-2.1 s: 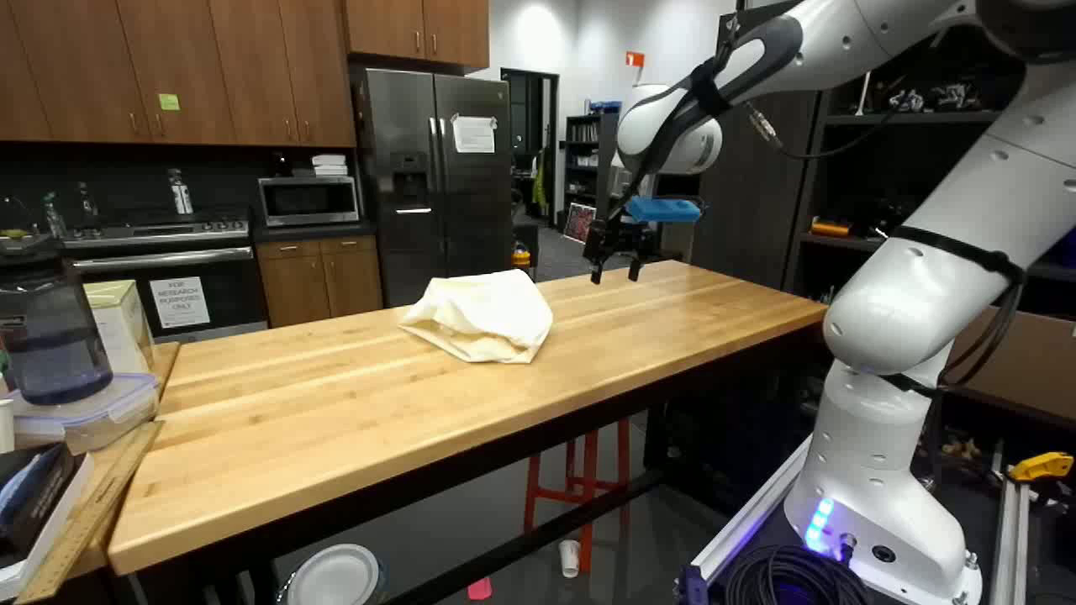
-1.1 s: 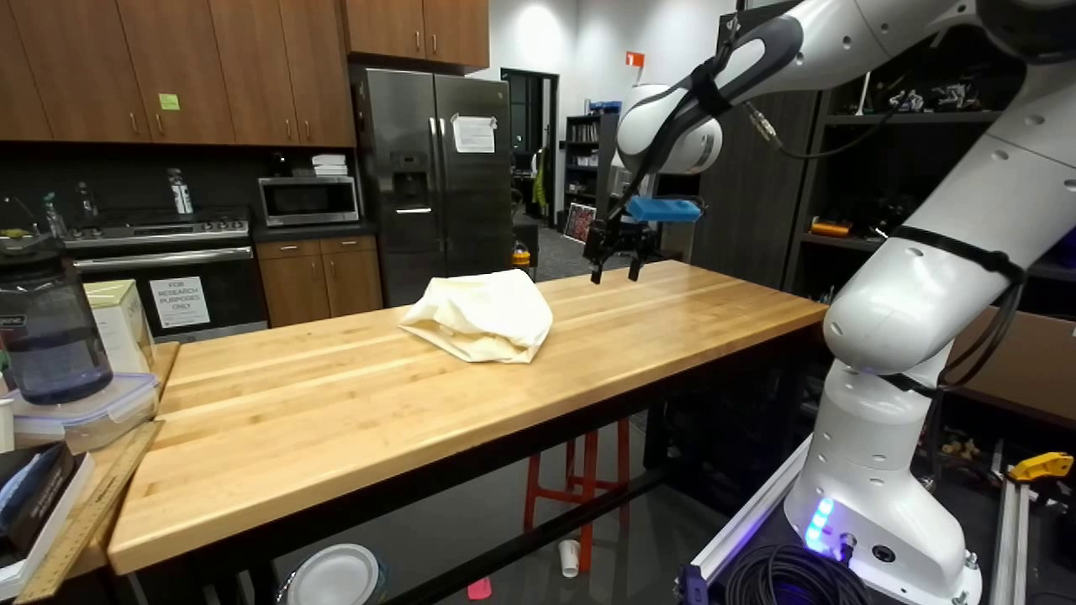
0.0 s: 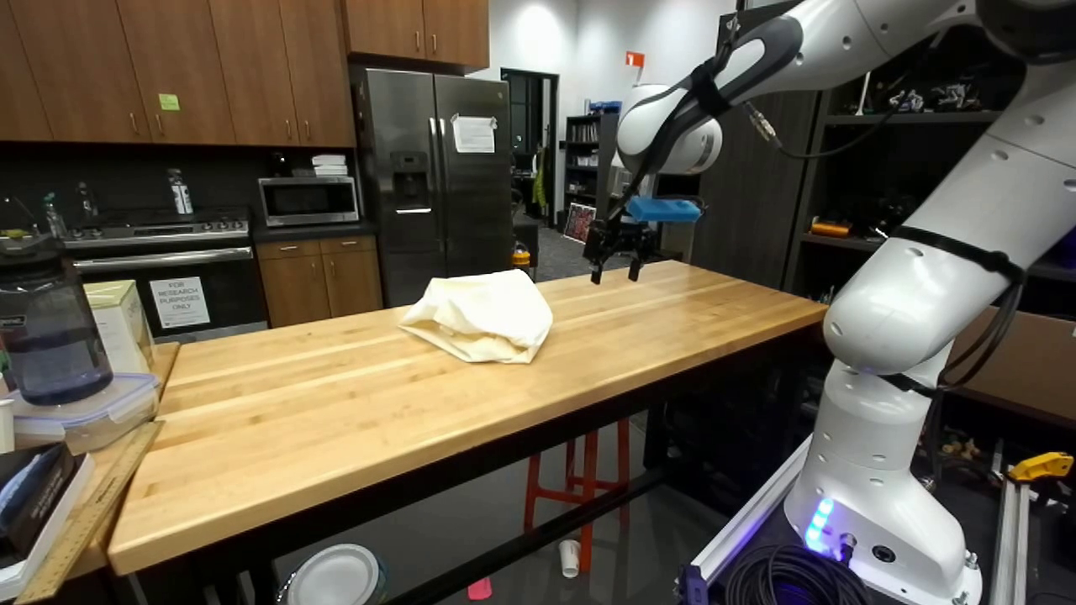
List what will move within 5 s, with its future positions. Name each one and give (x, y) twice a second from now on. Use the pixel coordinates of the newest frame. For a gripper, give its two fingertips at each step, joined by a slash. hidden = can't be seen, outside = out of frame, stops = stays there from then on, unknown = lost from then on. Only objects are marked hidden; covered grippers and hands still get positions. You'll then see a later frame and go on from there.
gripper: (630, 283)/(596, 286) (630, 283)/(596, 286) (598, 305)/(564, 316) (557, 299)/(528, 319) (554, 299)/(527, 321) (545, 264)/(518, 296) (516, 239)/(487, 273) (514, 245)/(485, 278) (487, 244)/(455, 272) (490, 221)/(454, 241) (494, 230)/(460, 247)

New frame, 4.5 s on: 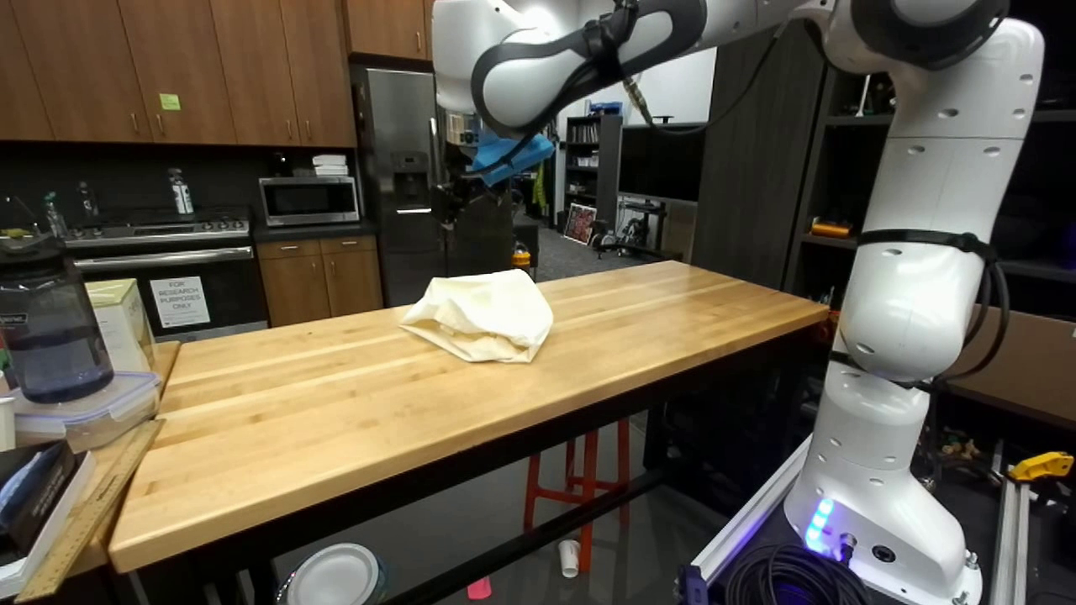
gripper: (490, 220)/(455, 239) (494, 231)/(459, 248) (495, 254)/(460, 268) (501, 270)/(466, 283) (511, 268)/(476, 281) (505, 285)/(470, 298) (497, 282)/(461, 292) (500, 284)/(462, 291) (512, 304)/(474, 312) (509, 313)/(471, 319) (501, 307)/(462, 311)

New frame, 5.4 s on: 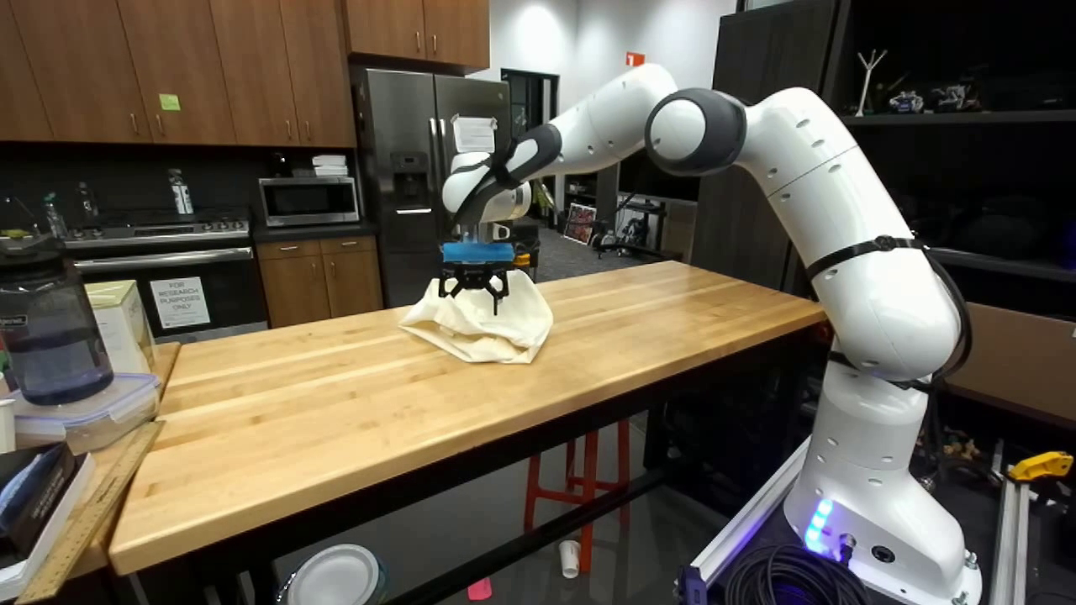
cream cloth: (482, 316) (483, 318) (487, 319) (491, 319) (491, 322) (485, 326) (477, 331) (463, 334) (459, 331) (479, 321) (496, 313)
gripper: (494, 315)/(455, 316) (496, 337)/(458, 336) (483, 336)/(464, 335) (477, 329)/(476, 329) (478, 329)/(477, 329) (480, 334)/(479, 334) (472, 335)/(471, 336) (449, 327)/(448, 328) (459, 320)/(458, 321) (493, 325)/(492, 325) (509, 318)/(508, 318)

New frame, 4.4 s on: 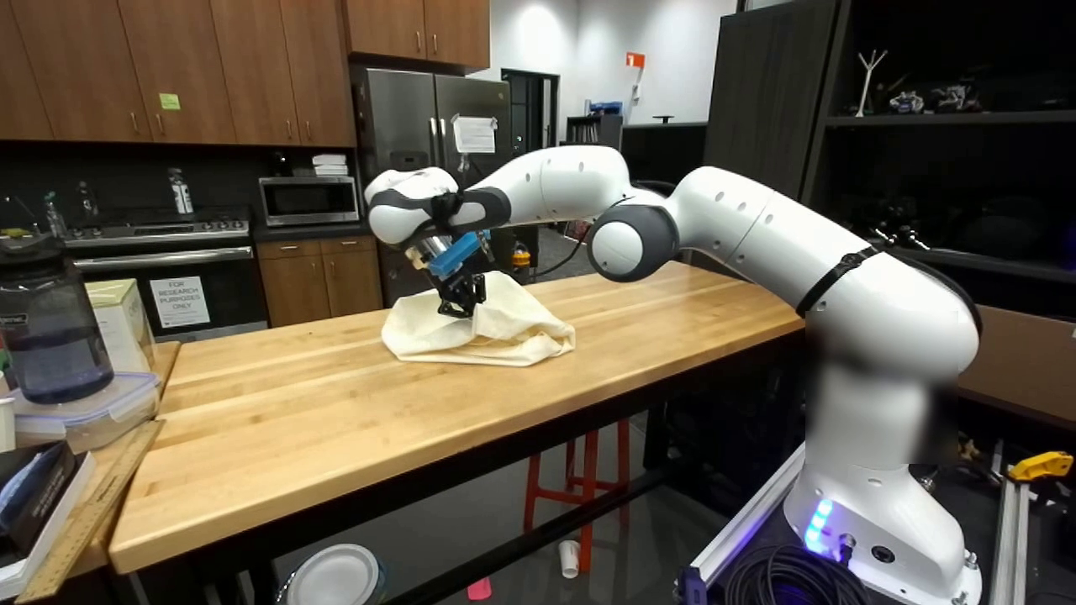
cream cloth: (476, 323) (493, 315) (509, 307) (517, 303) (488, 315) (460, 326) (451, 330) (464, 325) (479, 317) stops
gripper: (488, 325)/(487, 325) (506, 321)/(505, 322) (523, 300)/(522, 300) (531, 300)/(530, 300) (491, 302)/(490, 302) (446, 311)/(445, 311) (440, 313)/(439, 313) (474, 311)/(473, 312) (488, 312)/(487, 313) (485, 313)/(479, 315) (477, 293)/(453, 297)

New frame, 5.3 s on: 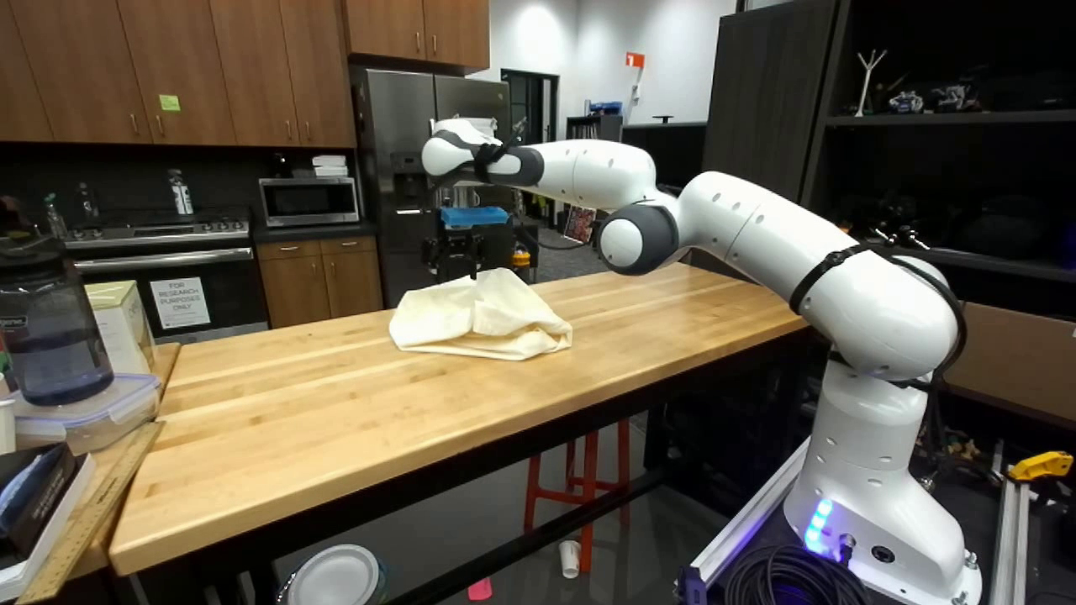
gripper: (472, 279)/(440, 283) (475, 273)/(447, 282) (482, 279)/(464, 289) (485, 283)/(480, 292) (482, 273)/(483, 283) (487, 273)/(492, 284) (483, 280)/(487, 288) (470, 279)/(480, 288) (445, 277)/(466, 287) (443, 279)/(464, 292) (452, 301)/(473, 312)

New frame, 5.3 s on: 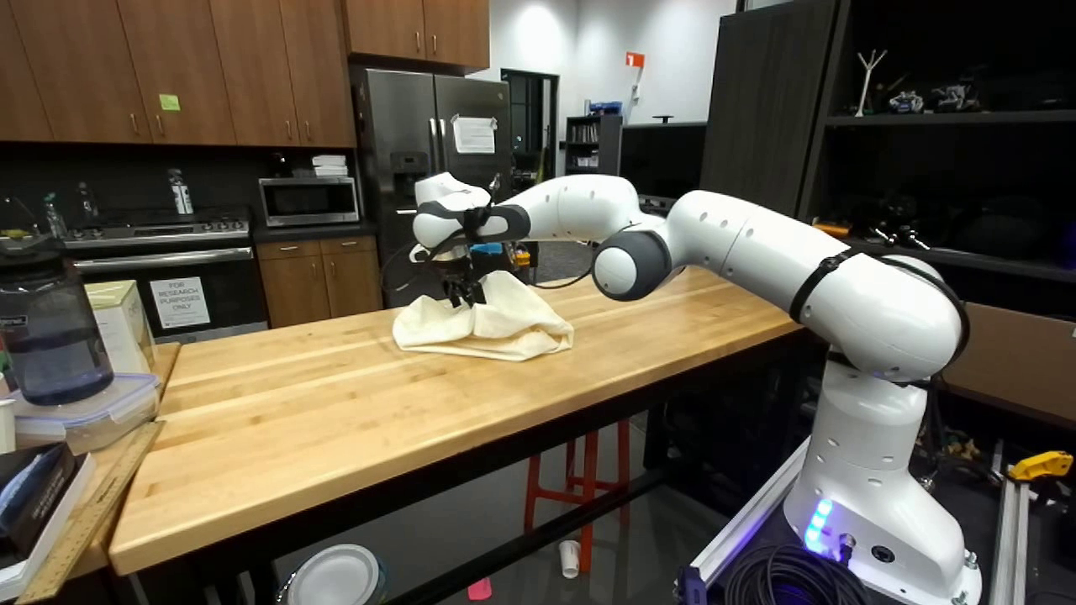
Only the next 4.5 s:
cream cloth: (482, 321) (483, 325) (488, 334) (486, 336) (493, 330) (524, 321) (543, 316) (533, 318) (505, 323) (477, 329)
gripper: (460, 311)/(480, 320) (460, 318)/(469, 321) (463, 327)/(465, 327) (462, 324)/(463, 324) (468, 318)/(470, 318) (510, 303)/(511, 302) (534, 300)/(535, 300) (528, 303)/(529, 303) (471, 318)/(472, 318) (441, 316)/(442, 316)

